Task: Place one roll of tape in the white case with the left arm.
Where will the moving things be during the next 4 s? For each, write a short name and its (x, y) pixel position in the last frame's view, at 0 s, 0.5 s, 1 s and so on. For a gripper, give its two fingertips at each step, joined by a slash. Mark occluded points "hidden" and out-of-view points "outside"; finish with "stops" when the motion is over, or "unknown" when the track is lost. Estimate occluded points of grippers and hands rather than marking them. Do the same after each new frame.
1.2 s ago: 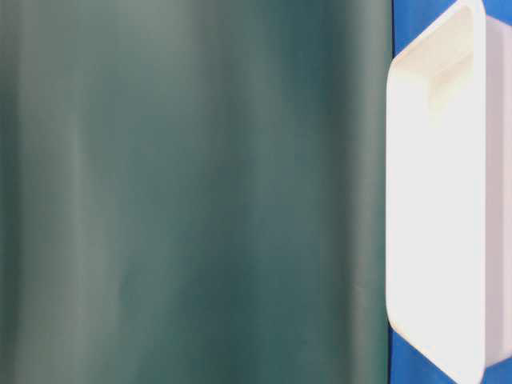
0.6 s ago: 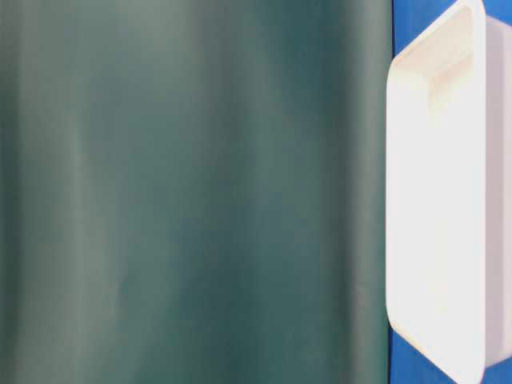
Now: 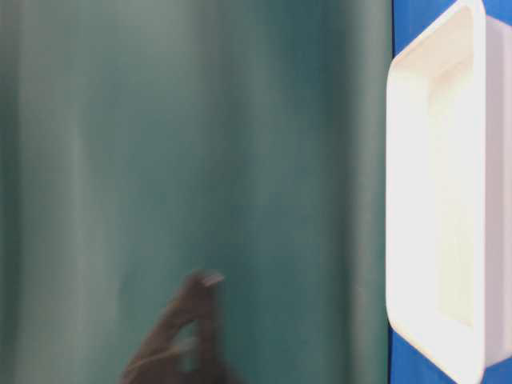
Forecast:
red tape roll: hidden hidden hidden hidden hidden (369, 204) (422, 205) (455, 206) (455, 206)
black robot gripper: (218, 277)/(198, 273) (398, 234)/(368, 198) outside outside outside (392, 201)/(380, 202) (440, 195)/(429, 198) (418, 209)/(406, 211) (279, 257)/(263, 251)

